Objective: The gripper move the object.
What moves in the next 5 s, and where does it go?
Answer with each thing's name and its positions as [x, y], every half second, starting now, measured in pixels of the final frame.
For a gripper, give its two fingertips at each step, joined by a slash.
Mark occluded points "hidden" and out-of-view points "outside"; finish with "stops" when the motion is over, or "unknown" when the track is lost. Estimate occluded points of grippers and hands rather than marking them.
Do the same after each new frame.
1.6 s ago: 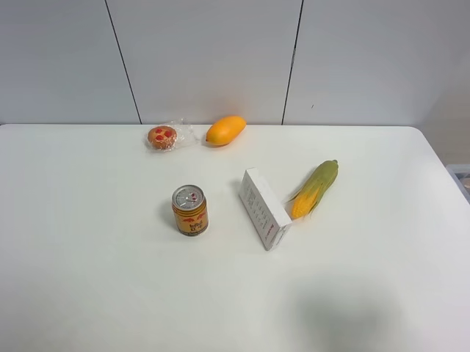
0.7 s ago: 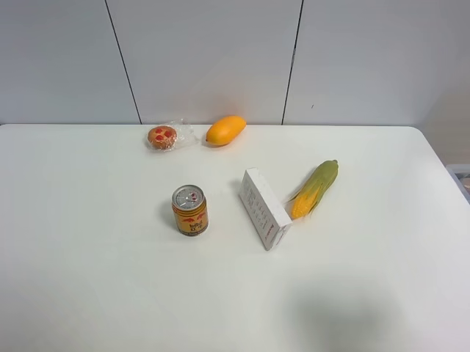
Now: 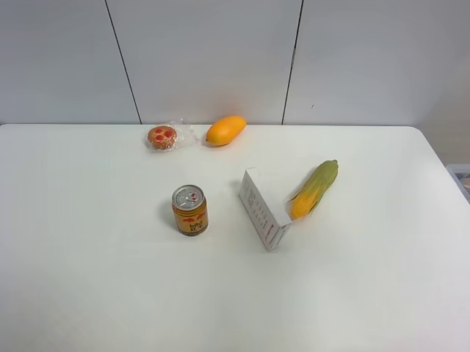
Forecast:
white cardboard box: [265, 209] [265, 209] [265, 209] [265, 209] [265, 209] [264, 209] [263, 205] [298, 150] [374, 120] [456, 120] [424, 152]
black robot gripper: outside outside [288, 119]/[342, 114] [226, 192]/[273, 175] [233, 199]/[279, 184] [238, 212]/[275, 196] [251, 207]/[270, 198] [281, 147]/[303, 137] [357, 115]/[380, 106] [439, 114]/[462, 106] [408, 151]/[430, 143]

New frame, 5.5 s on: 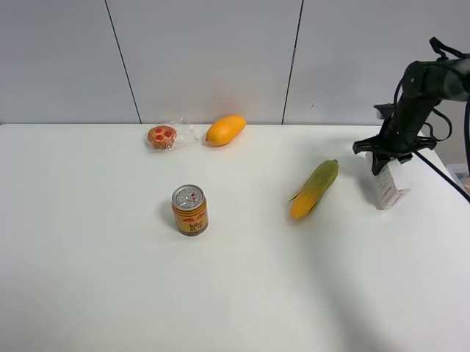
black robot gripper: [375, 175]/[394, 168] [375, 176]/[395, 169] [369, 179]/[401, 169] [360, 182]/[410, 170] outside outside outside outside outside outside outside

